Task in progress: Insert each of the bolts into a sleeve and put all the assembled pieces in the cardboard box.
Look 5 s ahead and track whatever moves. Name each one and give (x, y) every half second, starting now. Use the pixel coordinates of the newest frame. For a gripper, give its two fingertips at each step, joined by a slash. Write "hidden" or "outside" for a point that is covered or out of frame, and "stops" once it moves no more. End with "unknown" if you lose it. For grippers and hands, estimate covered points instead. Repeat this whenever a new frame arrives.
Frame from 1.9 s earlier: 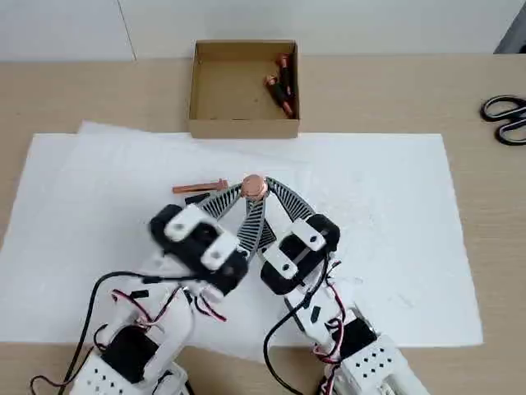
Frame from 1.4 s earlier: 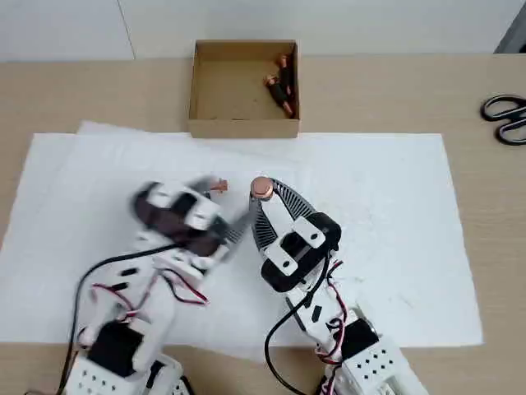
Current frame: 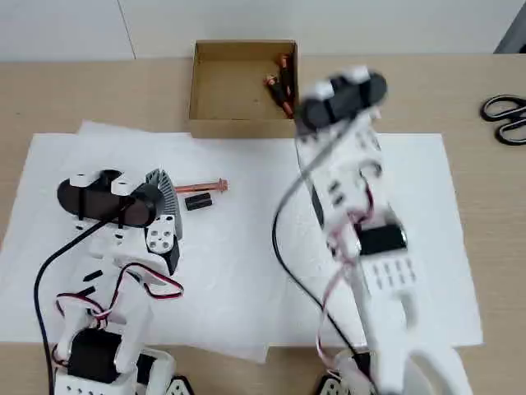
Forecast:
copper bolt: hidden (270, 81) hidden (257, 96) (253, 100) (246, 107) stops
black sleeve: hidden hidden hidden (259, 99) (255, 102) (247, 109) stops
left gripper: (157, 170)/(163, 170) (157, 170)/(163, 170) (157, 170)/(163, 170) (157, 170)/(163, 170) (157, 170)/(163, 170) (157, 170)/(163, 170) (157, 170)/(163, 170) (152, 178)/(158, 179) (152, 184)/(158, 185) (155, 193)/(161, 193) (158, 200)/(164, 202)
right gripper: (315, 100)/(333, 95) (265, 86)/(281, 81) (266, 92)/(281, 85) (259, 95)/(282, 80) (254, 85)/(286, 65) (254, 68)/(288, 48) (246, 63)/(291, 39) (327, 23)/(394, 0) (404, 110)/(469, 96) (322, 176)/(364, 163) (280, 207)/(318, 191)

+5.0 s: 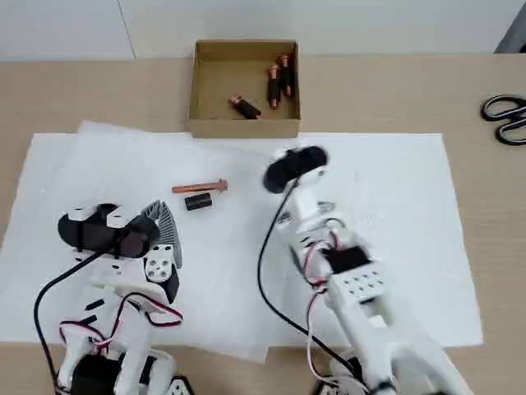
copper bolt: (201, 187) (201, 187) (207, 189) (214, 190) (243, 191) (268, 192) (272, 193) stops
black sleeve: (198, 202) (198, 202) (205, 203) (211, 205) (243, 206) (268, 207) (272, 207) (272, 207) (272, 207) hidden hidden
white paper sheet: (170, 237) (170, 237) (177, 239) (184, 240) (215, 241) (240, 242) stops
right gripper: (280, 207)/(318, 191) (255, 222)/(289, 209) (270, 221)/(301, 213) (284, 221)/(313, 217) (321, 219)/(349, 220) (339, 216)/(365, 217) (325, 213)/(355, 207) (306, 207)/(338, 206) (288, 199)/(319, 212) (272, 198)/(300, 216) (258, 199)/(284, 219)

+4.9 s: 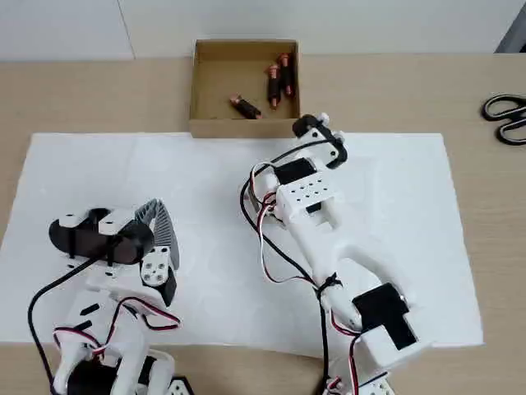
black sleeve: hidden hidden hidden (272, 207) (272, 207) (272, 207) hidden hidden hidden hidden (358, 189)
right gripper: (260, 200)/(284, 220) (252, 197)/(280, 218) (262, 199)/(286, 220) (269, 200)/(289, 221) (265, 198)/(279, 216) (265, 198)/(279, 216) (274, 192)/(289, 205) (283, 186)/(299, 195) (292, 179)/(309, 185) (316, 182)/(337, 181) (340, 184)/(364, 177)

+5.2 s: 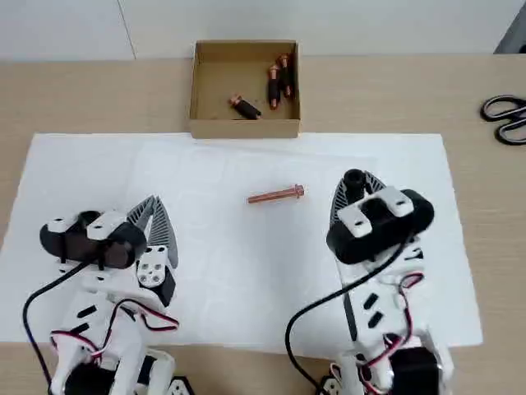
black sleeve: (354, 184) (343, 182) (367, 180) (386, 181) (400, 185) (413, 189) (411, 191) (410, 193) (411, 191) (412, 190) (374, 189)
left gripper: (153, 196)/(159, 197) (151, 174)/(157, 176) (189, 167)/(194, 169) (235, 165)/(237, 171) (273, 170)/(269, 186) (279, 173)/(276, 197) (282, 179)/(282, 205) (284, 182)/(286, 210) (286, 185)/(287, 202) (282, 176)/(283, 188) (259, 139)/(267, 150)
right gripper: (342, 179)/(366, 171) (332, 179)/(354, 172) (357, 178)/(379, 173) (375, 179)/(398, 176) (389, 183)/(411, 181) (402, 186)/(423, 185) (400, 189)/(422, 187) (399, 190)/(421, 188) (400, 189)/(422, 187) (401, 188)/(422, 186) (363, 187)/(384, 182)

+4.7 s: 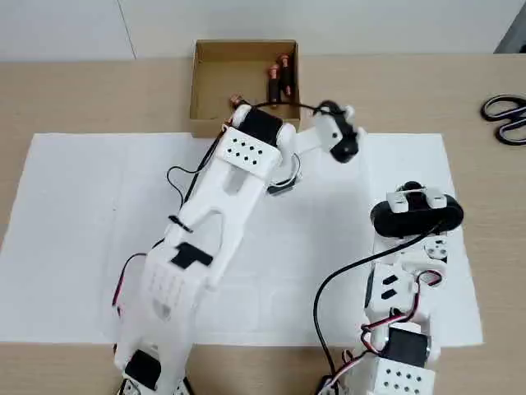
copper bolt: hidden (240, 100) (219, 100) (188, 100) (169, 123) (197, 118) (248, 115) (269, 137) (274, 143) (282, 147) (280, 147)
black sleeve: (412, 190) (348, 188) (307, 181) (285, 183) (276, 184) (276, 185) (283, 184) (295, 179) (295, 179) hidden (288, 184)
left gripper: (279, 170)/(280, 181) (245, 119)/(258, 129) (208, 98)/(230, 106) (176, 100)/(203, 101) (152, 118)/(183, 113) (178, 111)/(208, 104) (234, 109)/(259, 106) (261, 131)/(282, 131) (265, 136)/(287, 135) (273, 137)/(295, 138) (272, 137)/(293, 138)
right gripper: (401, 188)/(422, 186) (338, 186)/(359, 180) (295, 180)/(316, 169) (273, 184)/(293, 171) (264, 186)/(284, 172) (263, 187)/(283, 173) (271, 185)/(291, 171) (284, 180)/(304, 166) (282, 182)/(302, 168) (279, 185)/(299, 171) (276, 185)/(297, 171)

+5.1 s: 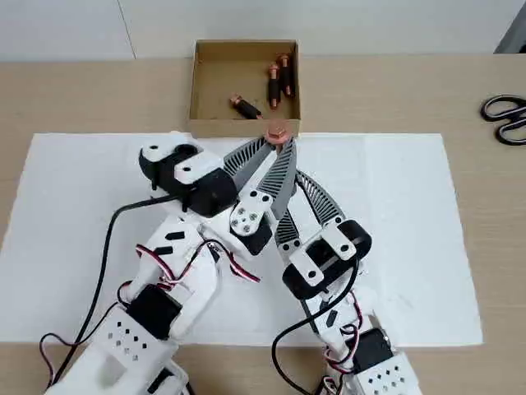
copper bolt: (279, 147) (282, 153) (284, 166) (286, 179) (294, 179) (333, 140) hidden hidden hidden hidden hidden
black sleeve: (288, 184) (288, 184) (288, 185) (288, 187) (296, 184) (334, 145) hidden hidden hidden hidden hidden
left gripper: (271, 137)/(293, 138) (273, 144)/(293, 146) (263, 165)/(297, 182) (253, 185)/(301, 217) (179, 177)/(217, 190) (119, 181)/(134, 180) (108, 188)/(114, 188) stops
right gripper: (276, 184)/(297, 170) (276, 185)/(297, 171) (275, 185)/(296, 171) (275, 184)/(295, 170) (282, 181)/(303, 167) (320, 140)/(346, 128) (318, 100)/(342, 91) (276, 77)/(294, 70) (260, 89)/(275, 83) (246, 94)/(261, 87) (243, 96)/(279, 75)

